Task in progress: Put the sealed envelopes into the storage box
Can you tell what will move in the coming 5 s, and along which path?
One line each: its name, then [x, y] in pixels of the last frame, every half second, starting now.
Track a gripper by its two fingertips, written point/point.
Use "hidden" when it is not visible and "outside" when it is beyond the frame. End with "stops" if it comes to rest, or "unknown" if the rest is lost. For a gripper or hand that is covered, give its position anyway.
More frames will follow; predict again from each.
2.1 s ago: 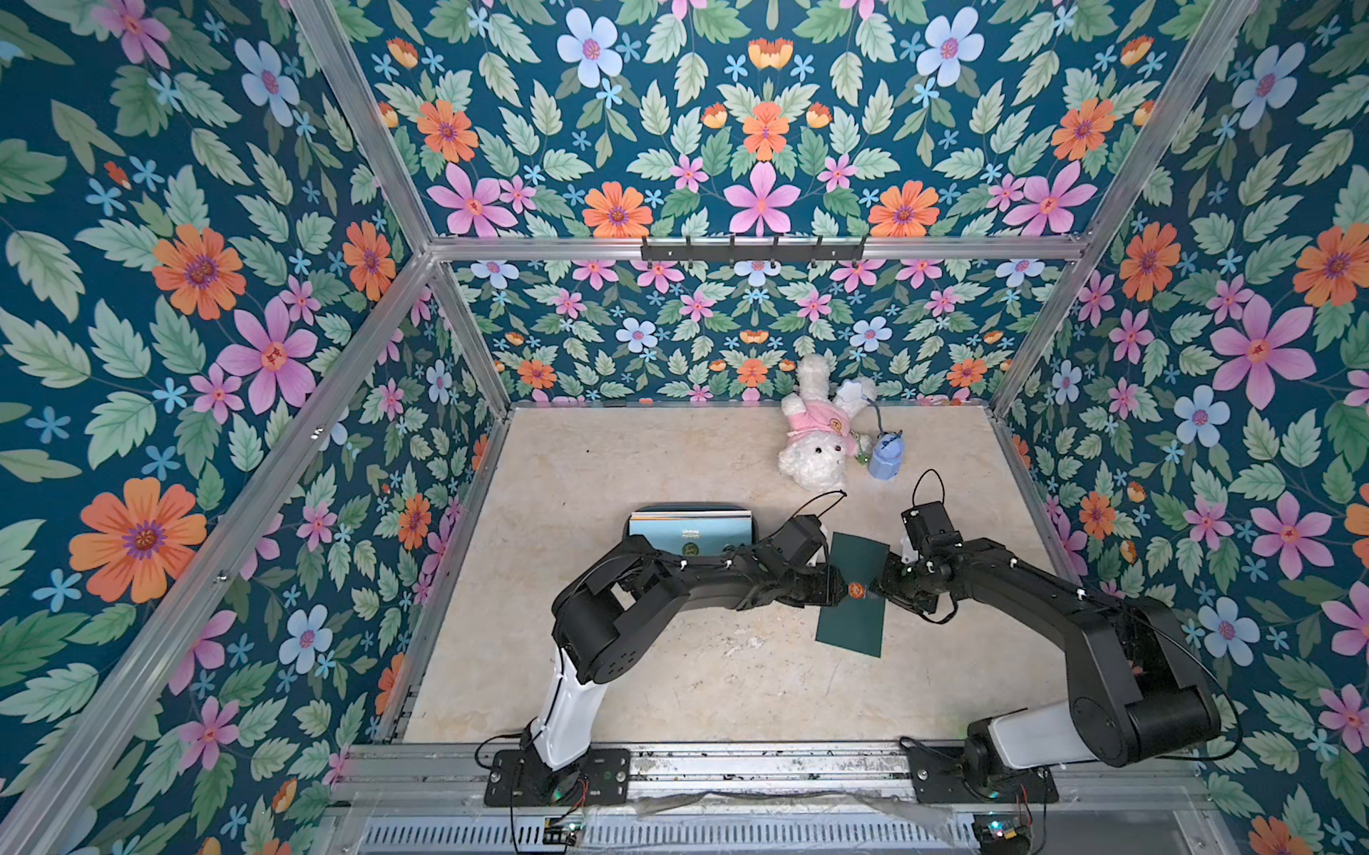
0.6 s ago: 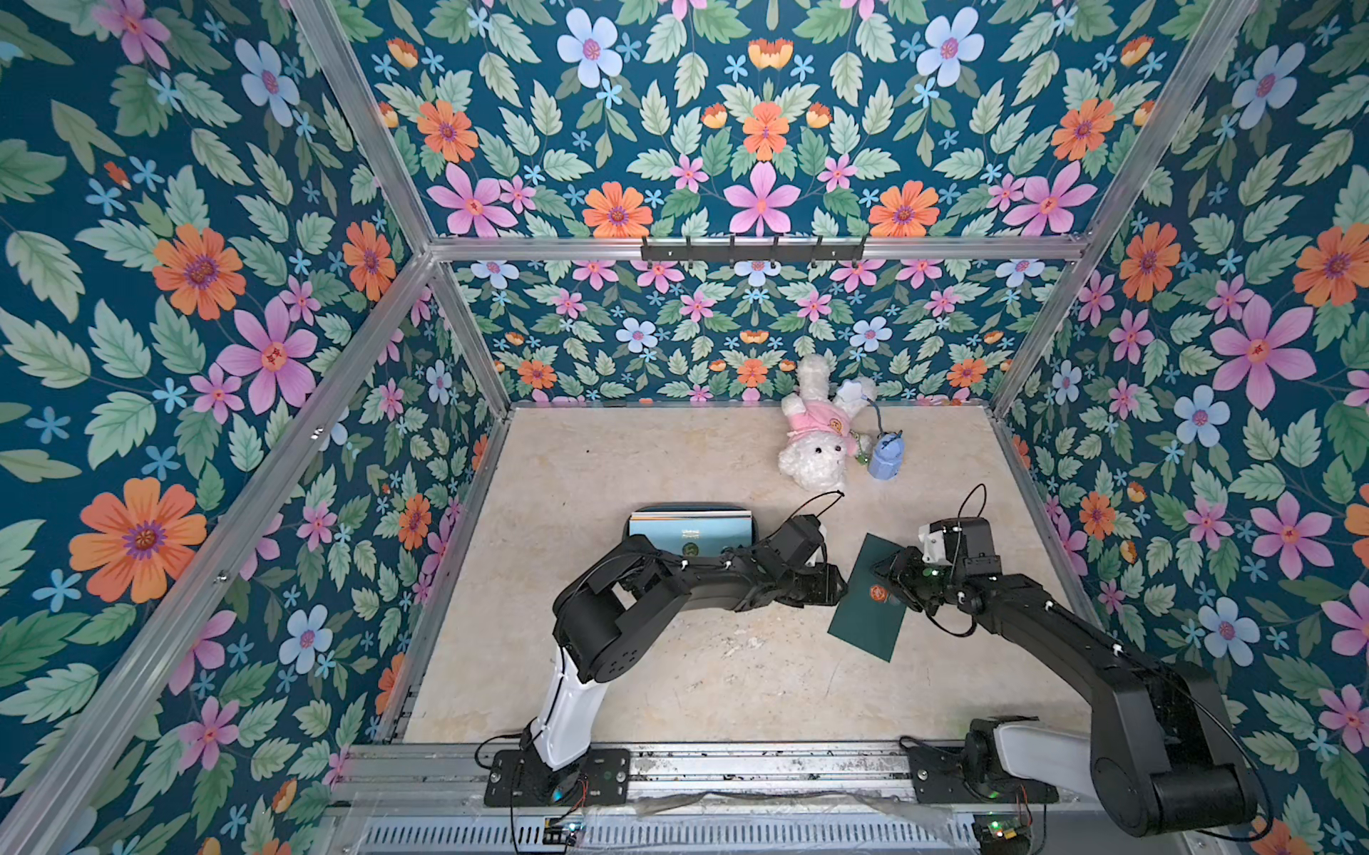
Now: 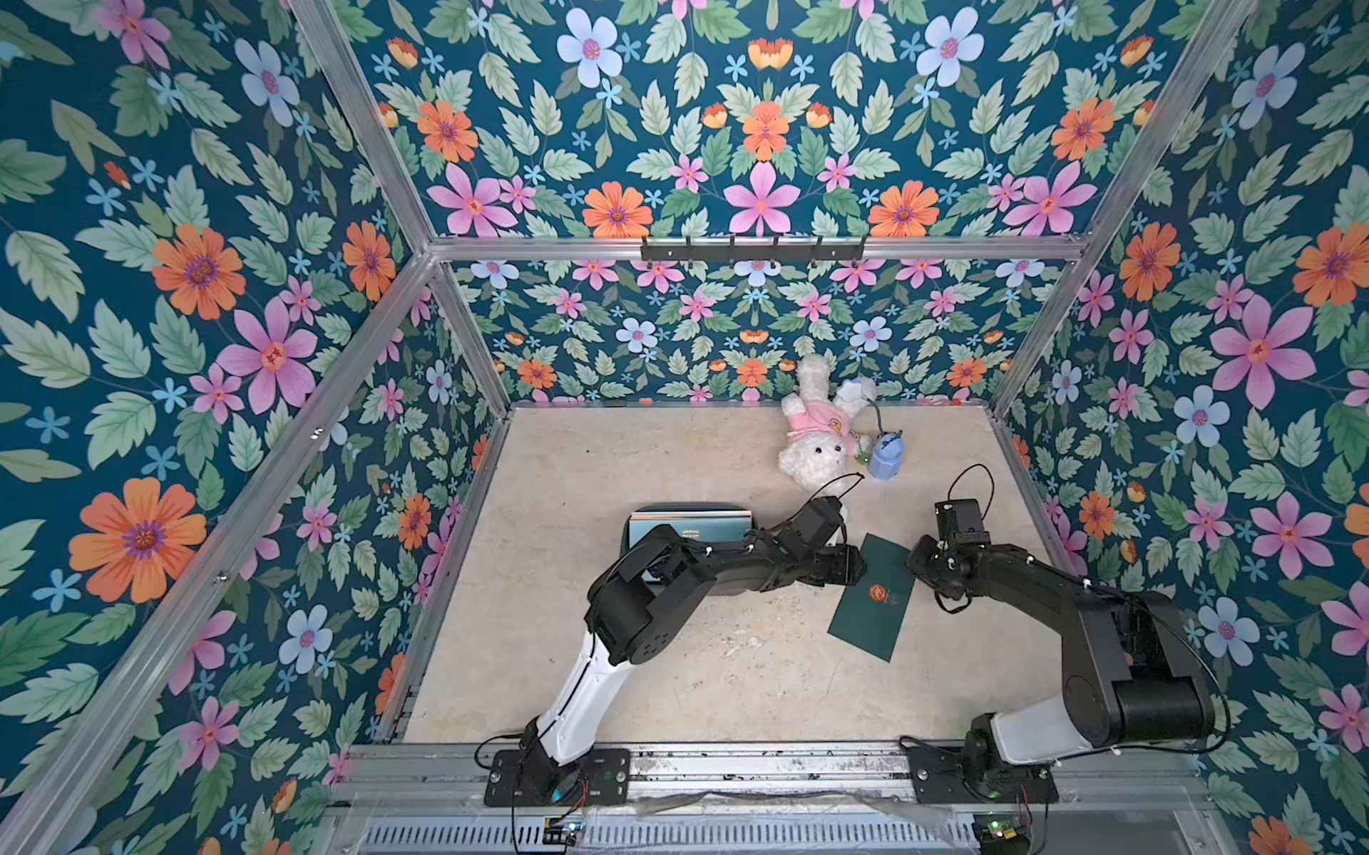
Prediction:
dark green envelope with red seal: [875, 596] [871, 586] [866, 588] [1061, 690] [1061, 695] [1056, 696] [1031, 670] [995, 643] [941, 616] [901, 596] [901, 596]
robot's left gripper: [839, 569]/[861, 570] [835, 575]/[857, 576] [835, 576]/[857, 577] [837, 574]/[859, 575] [834, 573]/[857, 574] [834, 575]/[856, 576] [832, 577]/[855, 578] [831, 576]/[853, 578] [830, 579]/[853, 580] [832, 581]/[856, 583] [800, 568]/[827, 569]
robot's right gripper: [910, 568]/[927, 580] [872, 545]/[885, 556] [859, 546]/[870, 558] [867, 547]/[876, 560] [955, 580]/[970, 599] [1013, 632]/[1023, 659] [997, 642]/[1006, 668] [866, 585]/[882, 601] [943, 568]/[961, 589] [918, 585]/[934, 604] [937, 571]/[957, 591]

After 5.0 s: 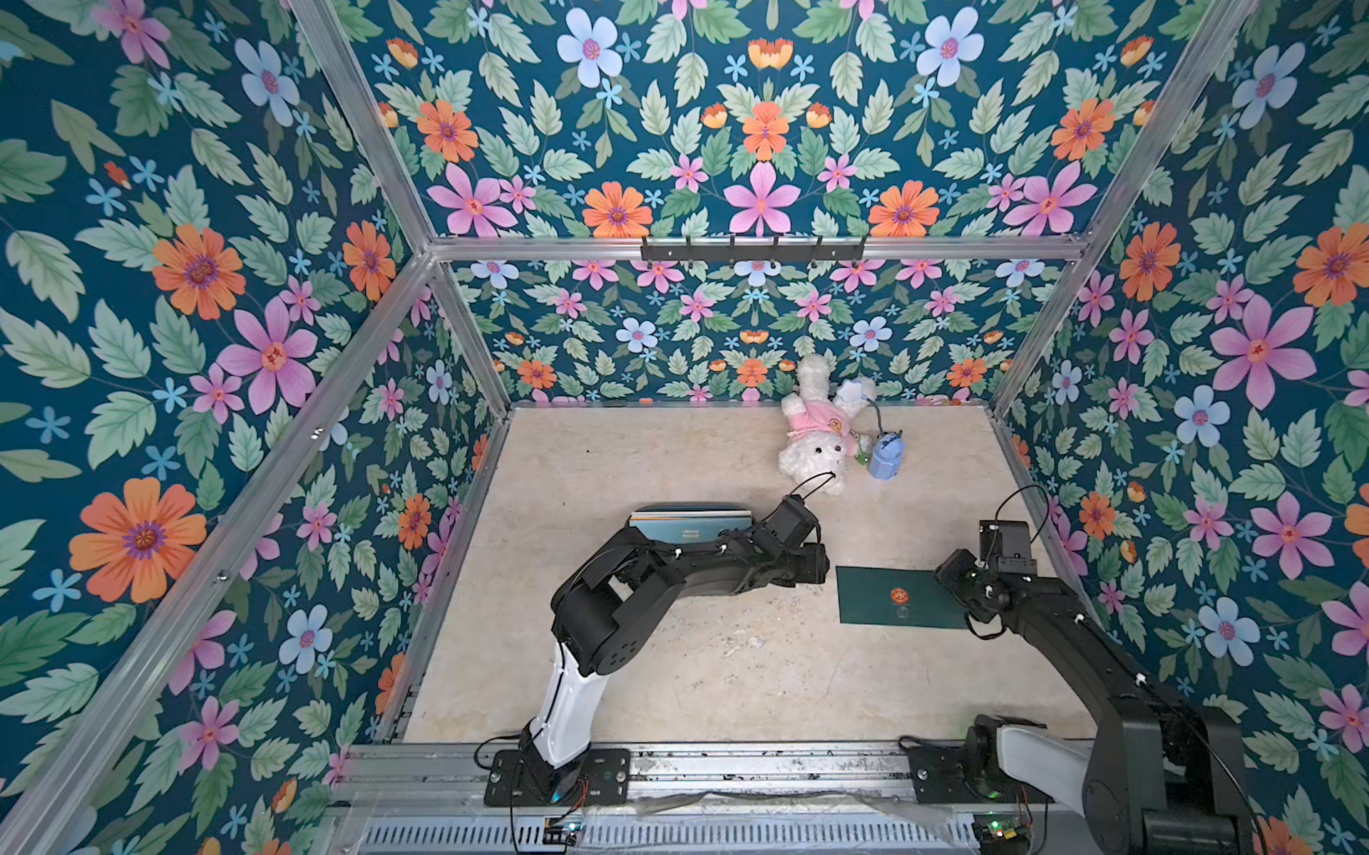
dark green envelope with red seal: [901, 596] [888, 596] [875, 596] [864, 596] [858, 598] [863, 597] [859, 593] [860, 559] [836, 530] [782, 540] [748, 516]
robot's left gripper: [800, 568]/[827, 569] [804, 570]/[832, 571] [775, 565]/[803, 563] [785, 567]/[811, 566] [792, 569]/[818, 568] [792, 568]/[818, 567] [795, 566]/[820, 565] [785, 558]/[814, 557] [753, 459]/[789, 474] [763, 525]/[782, 554] [759, 547]/[759, 548]
robot's right gripper: [937, 571]/[957, 591] [943, 582]/[963, 602] [899, 591]/[917, 610] [916, 596]/[937, 614] [899, 589]/[917, 606] [893, 571]/[908, 587] [886, 562]/[896, 575] [897, 551]/[897, 552] [862, 510]/[863, 510] [803, 528]/[803, 528] [807, 528]/[814, 500]

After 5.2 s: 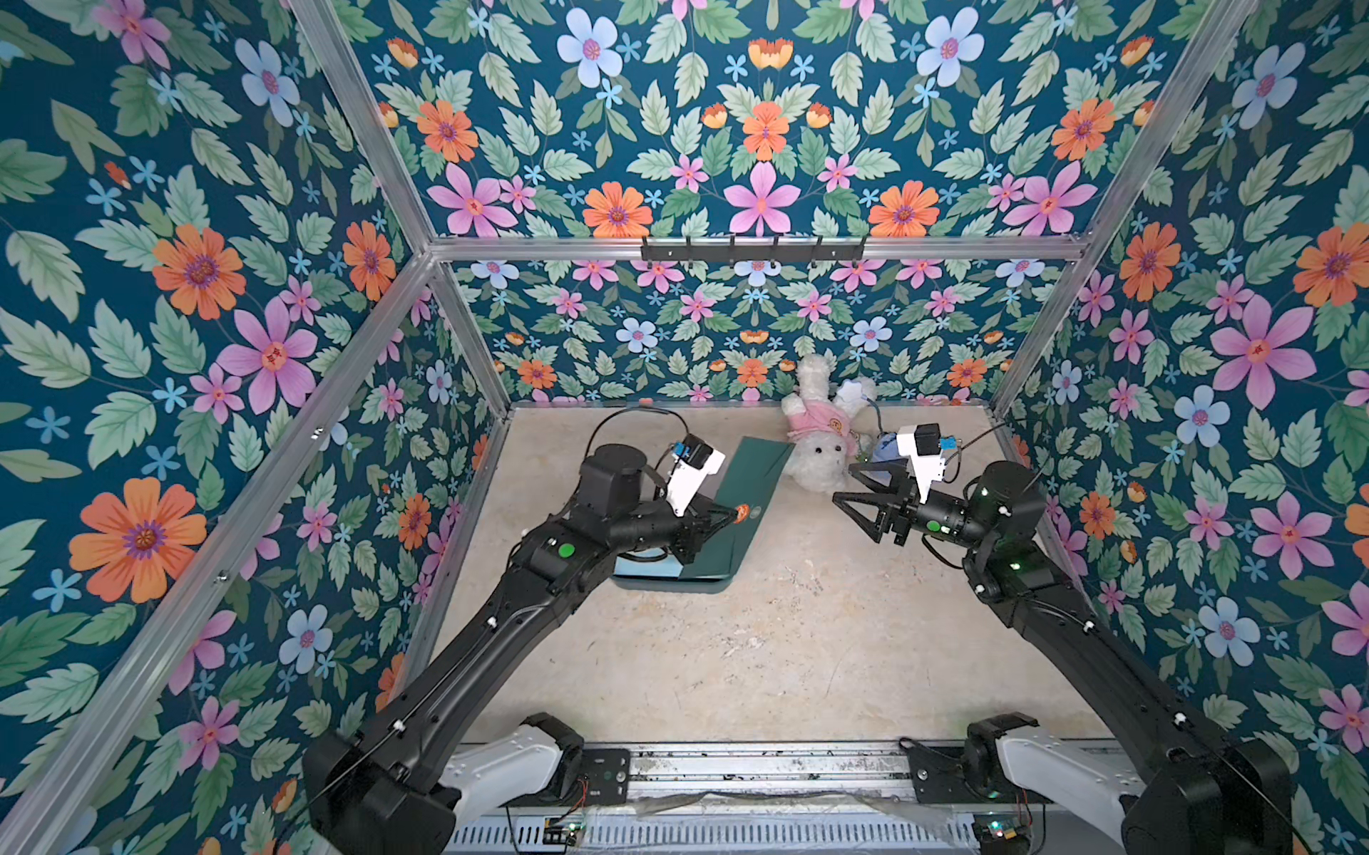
dark green envelope with red seal: [734, 507] [755, 479] [755, 479] [711, 475] [686, 512] [680, 538] stops
robot's left gripper: [739, 515]/[739, 516] [751, 488]/[752, 489] [752, 486]/[753, 487] [589, 519]/[639, 507] [559, 542]/[611, 532] [565, 542]/[617, 534] [568, 542]/[621, 535] [569, 543]/[622, 536] [571, 543]/[623, 537] [576, 542]/[627, 535] [553, 537]/[609, 521]
robot's right gripper: [835, 495]/[848, 469] [808, 508]/[800, 482] [784, 489]/[783, 488] [730, 451]/[730, 450] [687, 502]/[688, 501] [687, 539]/[687, 538] [697, 550]/[699, 544] [697, 539]/[697, 539] [700, 555]/[700, 552] [701, 511]/[707, 497] [782, 492]/[801, 482]

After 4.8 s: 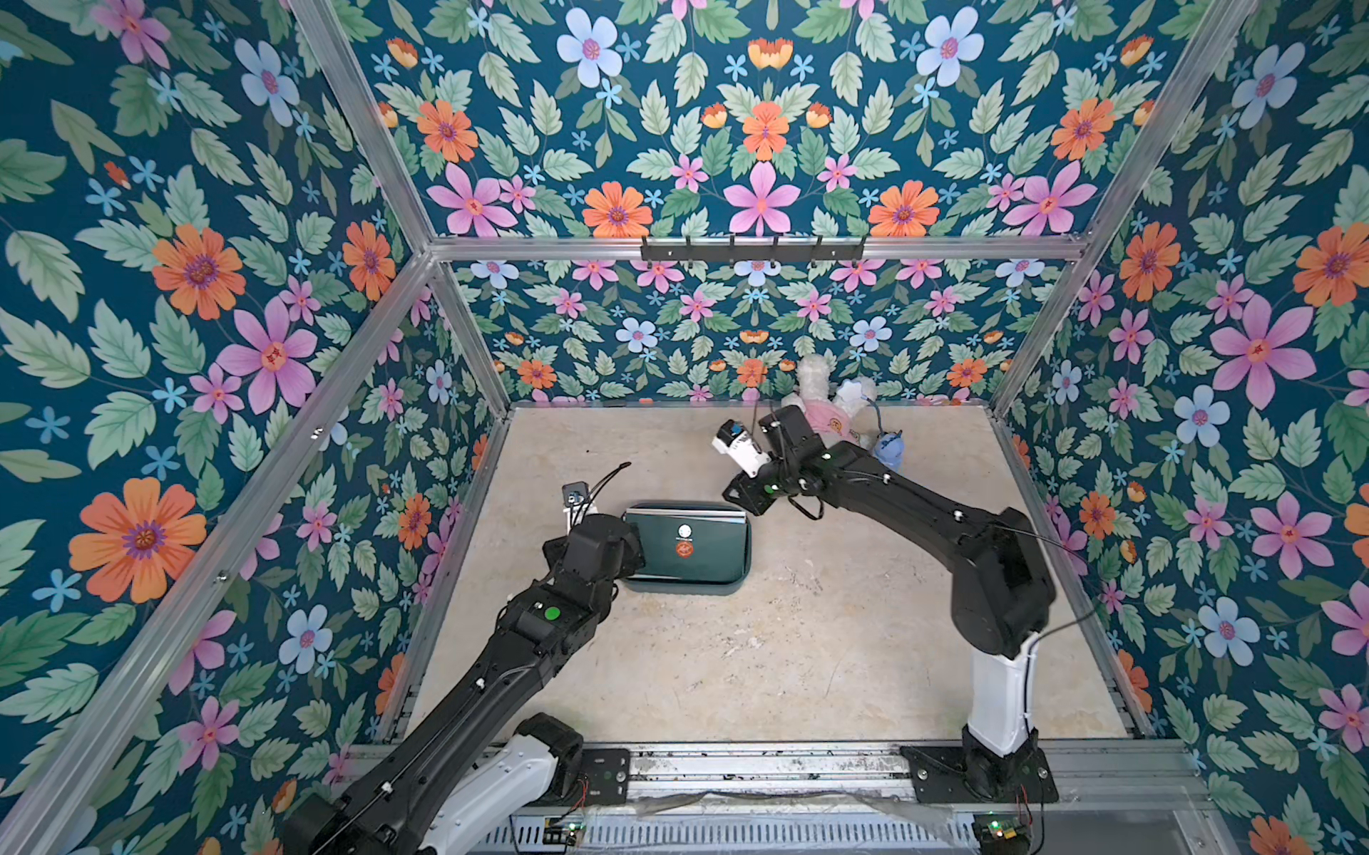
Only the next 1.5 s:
robot's left gripper: [574, 537]/[626, 526] [546, 539]/[599, 530] [536, 525]/[585, 517] [541, 520]/[592, 515]
robot's right gripper: [725, 496]/[733, 488] [881, 515]/[916, 516] [956, 532]/[990, 546] [955, 518]/[1007, 538]

